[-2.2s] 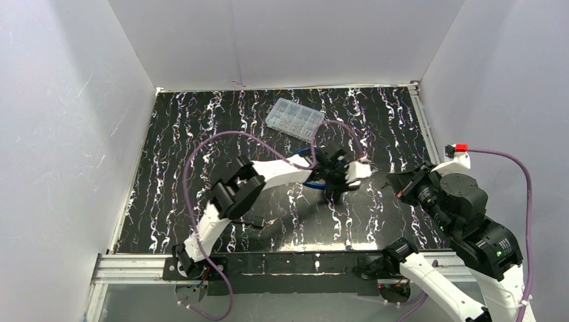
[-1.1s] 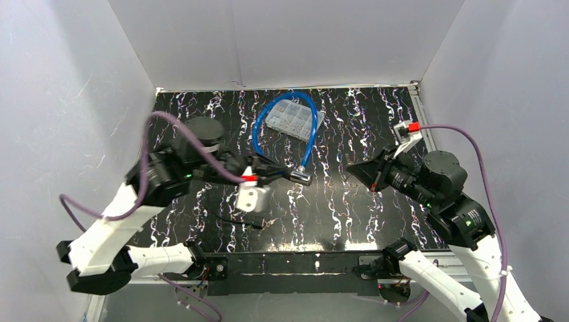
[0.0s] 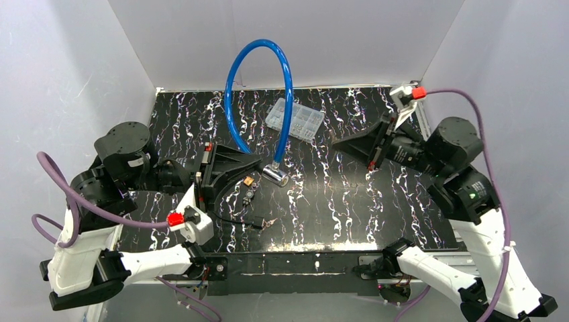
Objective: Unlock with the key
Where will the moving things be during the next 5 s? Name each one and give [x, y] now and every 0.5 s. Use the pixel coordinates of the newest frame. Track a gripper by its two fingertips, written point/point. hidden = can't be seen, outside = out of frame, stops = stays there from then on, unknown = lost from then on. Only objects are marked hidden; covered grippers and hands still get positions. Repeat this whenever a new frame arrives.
blue cable lock: [259, 111] [276, 151] [286, 178] [286, 186] [293, 197] [302, 209] [276, 243] [241, 277] [241, 277] [241, 277] [244, 273]
small metal key: [333, 141] [347, 81] [303, 105] [288, 151] [287, 157] [288, 157] [300, 155] [316, 153] [324, 155] [336, 153] [348, 151]
left gripper: [260, 164]/[261, 158] [269, 193]/[271, 187] [275, 210]/[277, 205] [271, 200]/[273, 194] [273, 177]/[275, 172] [276, 153]/[278, 148] [269, 167]/[270, 161] [259, 204]/[260, 198] [259, 231]/[263, 226] [257, 240]/[263, 236] [252, 243]/[256, 238]
right gripper: [332, 144]/[333, 148] [345, 87]/[345, 91] [303, 108]/[304, 112] [289, 153]/[290, 156] [288, 160]/[289, 163] [289, 160]/[290, 163] [301, 158]/[302, 160] [317, 156]/[317, 158] [324, 158]/[325, 161] [335, 157]/[336, 160] [347, 155]/[348, 158]

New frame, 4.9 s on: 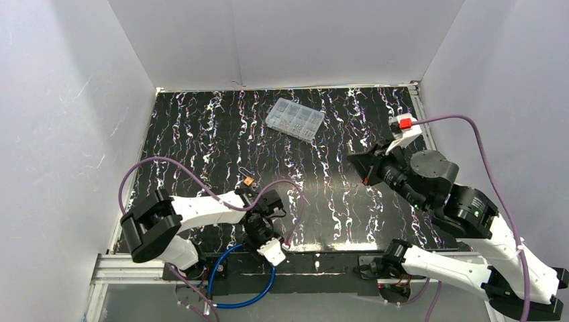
blue cable lock: [241, 277] [267, 246] [294, 216] [304, 205] [304, 205] [304, 205] [304, 203] [301, 186] [291, 158] [282, 162] [272, 154]
small metal key: [348, 151] [353, 150] [359, 148] [362, 148] [364, 148] [364, 148] [364, 148] [352, 147] [323, 144] [311, 145] [311, 141]
left gripper: [250, 246]/[253, 241] [270, 222]/[274, 216] [290, 197]/[294, 192] [289, 186]/[294, 180] [280, 202]/[288, 197] [281, 229]/[289, 224] [285, 229]/[292, 225] [285, 214]/[291, 209] [280, 187]/[283, 182] [273, 183]/[276, 178] [262, 174]/[264, 169]
right gripper: [347, 155]/[348, 158] [352, 154]/[353, 157] [357, 153]/[358, 156] [360, 152]/[361, 156] [361, 152]/[362, 156] [361, 152]/[362, 156] [361, 152]/[362, 156] [350, 151]/[351, 154] [324, 147]/[324, 151] [312, 147]/[313, 151] [312, 144]/[312, 148]

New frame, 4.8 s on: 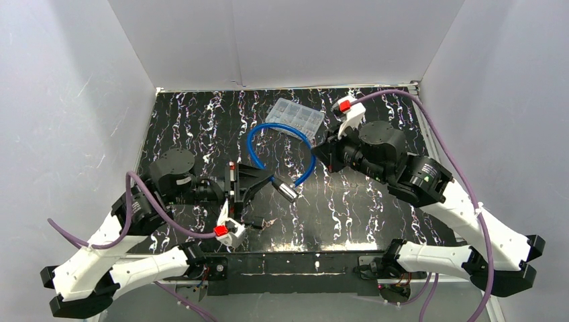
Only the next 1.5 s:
blue cable lock: [281, 160] [263, 148] [253, 183] [246, 211]
small metal key: [310, 146] [311, 136] [311, 150] [307, 188]
left gripper: [271, 180]/[274, 174] [252, 168]/[253, 162] [249, 188]/[250, 181] [244, 217]/[246, 210]
right gripper: [311, 149]/[312, 152] [312, 139]/[313, 143] [312, 153]/[313, 156] [310, 189]/[311, 192]

